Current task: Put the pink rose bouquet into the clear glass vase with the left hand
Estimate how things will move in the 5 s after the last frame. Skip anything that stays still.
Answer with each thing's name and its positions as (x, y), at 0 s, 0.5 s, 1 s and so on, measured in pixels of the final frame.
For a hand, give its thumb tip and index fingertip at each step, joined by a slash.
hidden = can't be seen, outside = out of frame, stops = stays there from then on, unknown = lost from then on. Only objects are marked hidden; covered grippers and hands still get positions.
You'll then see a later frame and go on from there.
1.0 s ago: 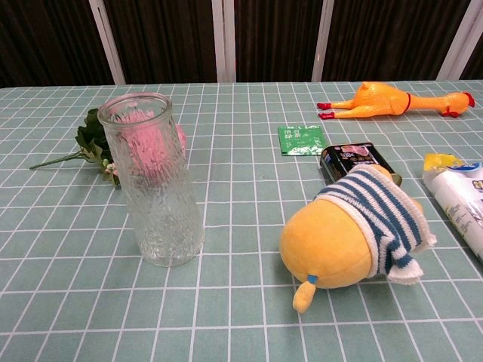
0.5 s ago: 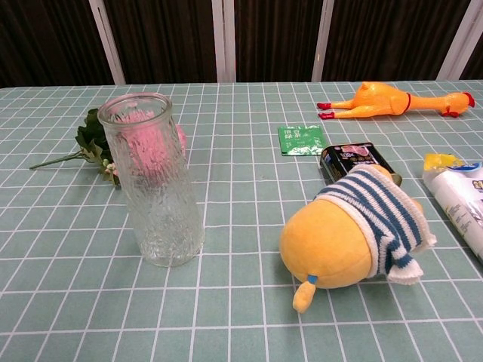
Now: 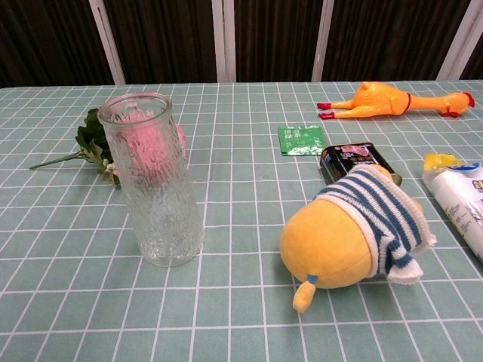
pink rose bouquet: (124, 143) (124, 143) (124, 143) (124, 143) (124, 143) (124, 143) (125, 143) (114, 123) (64, 53) hidden hidden
left robot hand: outside outside outside (25, 146)/(53, 78) (76, 166)/(105, 106) (112, 175)/(141, 125) (128, 176)/(150, 138) (119, 151)/(133, 125) (66, 80)/(75, 53) outside outside

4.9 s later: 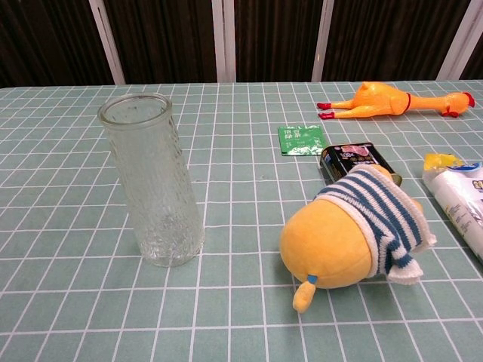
pink rose bouquet: hidden (106, 0) (106, 0) (119, 0) (109, 0) (97, 44) (82, 65) (81, 73) stops

